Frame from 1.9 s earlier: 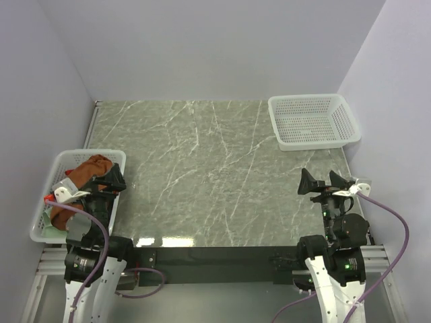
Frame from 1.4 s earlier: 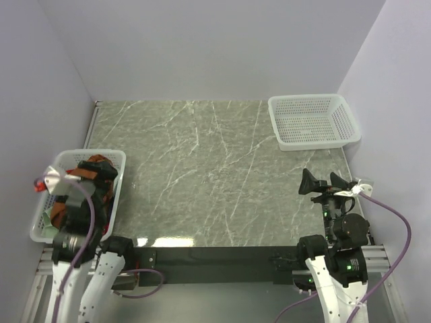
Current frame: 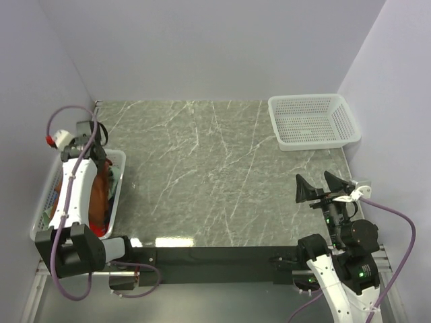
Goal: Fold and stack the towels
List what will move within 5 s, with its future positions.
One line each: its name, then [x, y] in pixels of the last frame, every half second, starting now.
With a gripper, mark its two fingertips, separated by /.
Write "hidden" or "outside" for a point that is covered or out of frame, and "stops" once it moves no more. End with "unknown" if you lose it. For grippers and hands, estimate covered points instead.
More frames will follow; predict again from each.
brown towel: [83, 193] [126, 190] [169, 186] [212, 183] [213, 183] [213, 183] [213, 183] [210, 185] [205, 188] stops
robot's left gripper: [94, 168]/[94, 168] [131, 85]/[131, 85] [214, 113]/[214, 113] [186, 206]/[203, 204] [194, 163]/[210, 159] [203, 138]/[216, 137] [206, 137]/[215, 136] [199, 148]/[199, 148] [176, 167]/[180, 166] [171, 165]/[183, 160] [176, 161]/[186, 157]
robot's right gripper: [297, 173]/[322, 170] [299, 172]/[325, 167] [287, 158]/[312, 150] [265, 154]/[285, 151] [245, 166]/[259, 166] [242, 173]/[255, 173] [241, 174]/[254, 173] [240, 173]/[253, 172] [237, 174]/[249, 172] [236, 152]/[248, 150] [236, 149]/[247, 147]

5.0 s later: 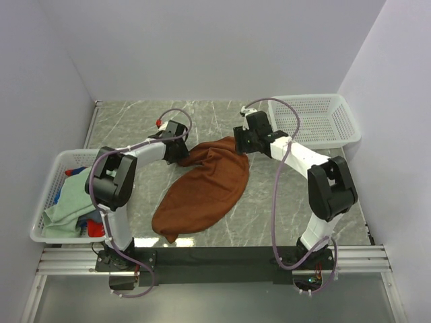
brown towel: [205, 188] [205, 188] [205, 188] [205, 187] [205, 186] [206, 150] [208, 106] [205, 94] [207, 92] [207, 93] [207, 101]
robot's left gripper: [176, 161]/[186, 157] [180, 159]/[180, 159] [180, 159]/[180, 159] [180, 160]/[180, 160] [179, 161]/[179, 161] [174, 105]/[174, 105] [155, 48]/[155, 48] [138, 34]/[138, 34] [131, 26]/[131, 26] [140, 18]/[140, 18] [120, 45]/[120, 45]
robot's right gripper: [236, 149]/[247, 147] [234, 144]/[246, 143] [230, 141]/[241, 141] [227, 142]/[231, 142] [235, 136]/[235, 136] [243, 97]/[243, 97] [257, 42]/[257, 42] [269, 31]/[269, 31] [277, 23]/[277, 23] [277, 17]/[277, 17] [289, 46]/[289, 46]

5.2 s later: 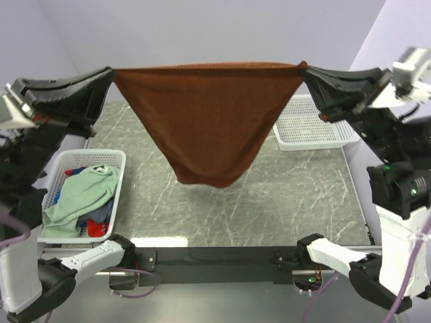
brown towel: [209, 113] [220, 134] [223, 150] [216, 159] [217, 164] [219, 171] [221, 180] [222, 184] [221, 179] [215, 161] [211, 162]
robot's left gripper: [112, 67]/[112, 67] [143, 42]/[143, 42] [169, 89]/[169, 89] [164, 91]/[164, 91] [168, 106]/[168, 106] [175, 120]/[175, 120] [183, 149]/[183, 149] [188, 190]/[188, 190] [192, 189]/[192, 189] [177, 159]/[177, 159] [173, 159]/[173, 159]
robot's right gripper: [300, 63]/[300, 63] [292, 41]/[292, 41] [244, 76]/[244, 76] [237, 83]/[237, 83] [242, 105]/[242, 105] [253, 114]/[253, 114] [258, 140]/[258, 140] [256, 179]/[256, 179] [250, 188]/[250, 188] [244, 164]/[244, 164] [248, 157]/[248, 157]

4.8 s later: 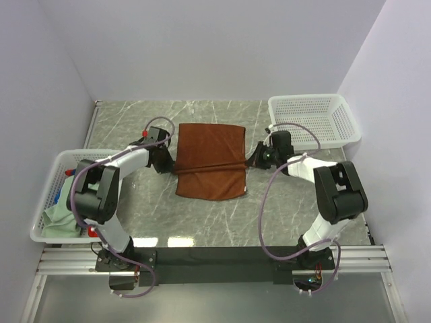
robot's left gripper: [173, 170]/[173, 170] [171, 148]/[171, 148] [173, 180]/[173, 180] [176, 186]/[176, 186] [176, 161]/[176, 161] [178, 97]/[179, 96] [167, 129]/[181, 123] [182, 190]/[190, 189] [182, 197]/[186, 196] [178, 206]/[182, 205] [176, 210]/[183, 208]
robot's right gripper: [246, 163]/[246, 163] [250, 151]/[250, 151] [251, 177]/[251, 177] [251, 182]/[251, 182] [250, 158]/[250, 158] [240, 95]/[242, 95] [239, 123]/[251, 123] [238, 188]/[241, 188] [239, 196]/[241, 196] [240, 200]/[243, 200] [246, 210]/[249, 210]

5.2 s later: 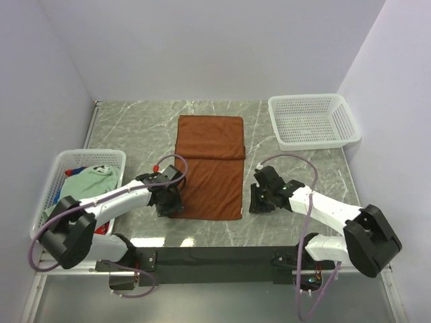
robot's left gripper: [169, 215]/[180, 212] [169, 209]/[181, 206] [167, 220]/[176, 217] [167, 222]/[176, 220] [177, 204]/[185, 202] [176, 218]/[181, 216] [174, 220]/[179, 219] [167, 207]/[184, 203] [163, 136]/[176, 132] [175, 118]/[182, 116] [177, 120]/[183, 119]
robot's right gripper: [249, 211]/[253, 211] [236, 209]/[240, 208] [233, 220]/[237, 219] [243, 225]/[248, 224] [235, 202]/[242, 200] [239, 204]/[245, 203] [240, 202]/[246, 201] [244, 191]/[250, 190] [245, 158]/[251, 158] [237, 157]/[243, 157] [235, 161]/[240, 161]

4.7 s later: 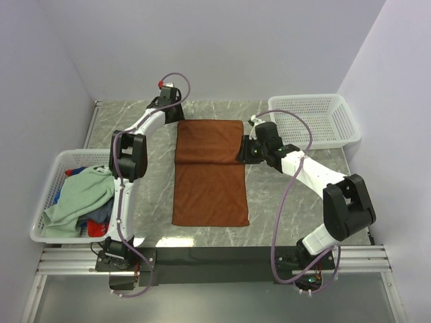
robot's left gripper: [175, 120]/[182, 118] [178, 123]/[184, 122] [181, 124]/[181, 124] [181, 125]/[181, 125] [182, 125]/[182, 125] [182, 125]/[182, 125] [182, 126]/[182, 126] [183, 127]/[183, 127] [182, 129]/[182, 129] [179, 133]/[179, 133] [175, 127]/[175, 127]
robot's right gripper: [236, 159]/[241, 159] [234, 162]/[239, 162] [234, 164]/[239, 164] [228, 131]/[236, 132] [236, 120]/[243, 122] [234, 122]/[241, 125] [237, 123]/[244, 126] [235, 123]/[241, 126] [238, 128]/[238, 128] [241, 132]/[241, 132] [244, 123]/[244, 123]

